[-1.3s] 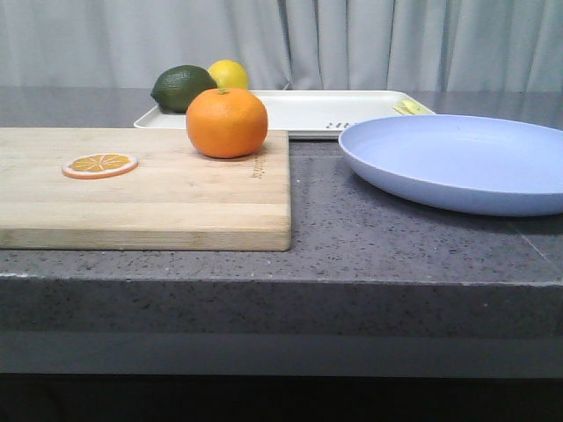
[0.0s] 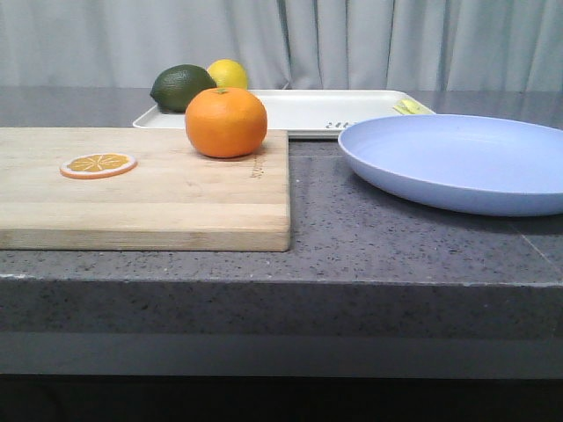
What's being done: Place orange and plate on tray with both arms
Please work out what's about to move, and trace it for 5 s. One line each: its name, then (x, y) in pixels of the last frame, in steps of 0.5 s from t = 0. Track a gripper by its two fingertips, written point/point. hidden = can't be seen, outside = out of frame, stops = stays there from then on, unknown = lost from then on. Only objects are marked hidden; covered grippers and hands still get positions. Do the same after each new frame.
whole orange: (227, 122) (227, 122) (227, 122) (227, 122) (227, 122) (227, 122) (227, 122) (227, 122) (280, 82) (377, 100) (464, 135)
robot's left gripper: outside outside outside outside outside (132, 68)/(198, 73) (215, 113)/(271, 125) (224, 149)/(273, 164) (258, 113)/(305, 125) (405, 106)/(463, 120) (456, 148)/(519, 168)

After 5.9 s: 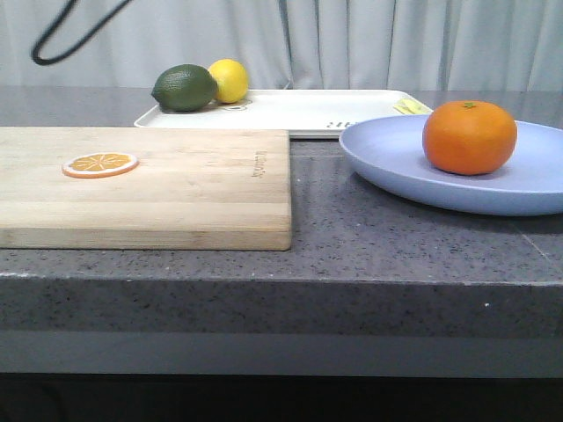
whole orange: (470, 138) (470, 138) (470, 138) (470, 138) (470, 138) (470, 138) (469, 138) (459, 136) (446, 144) (430, 116) (414, 89)
light blue plate: (473, 164) (473, 164) (473, 164) (473, 164) (473, 164) (473, 164) (473, 164) (463, 163) (453, 162) (439, 133) (426, 104)
robot's right gripper: outside outside outside outside outside outside outside (543, 164)/outside (557, 174)/(561, 178) (557, 175)/(561, 179) (553, 153)/(558, 157)

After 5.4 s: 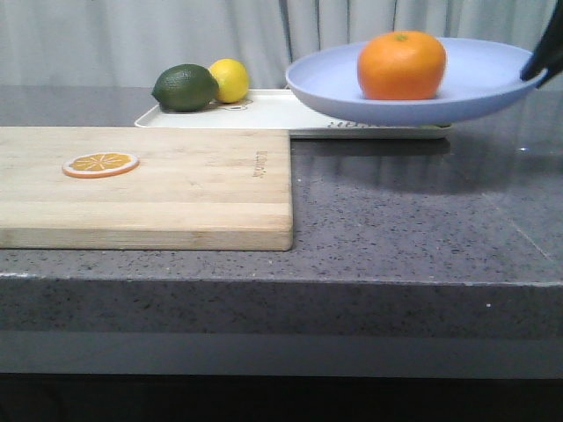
whole orange: (402, 68) (353, 76) (305, 84) (307, 89) (310, 93) stops
light blue plate: (415, 82) (365, 89) (315, 97) (318, 101) (322, 105) stops
robot's right gripper: (498, 85)/(503, 88) (389, 82)/(393, 85) (374, 120)/(377, 123) (383, 126)/(387, 129) (378, 123)/(394, 134) (385, 47)/(404, 60) outside outside outside stops

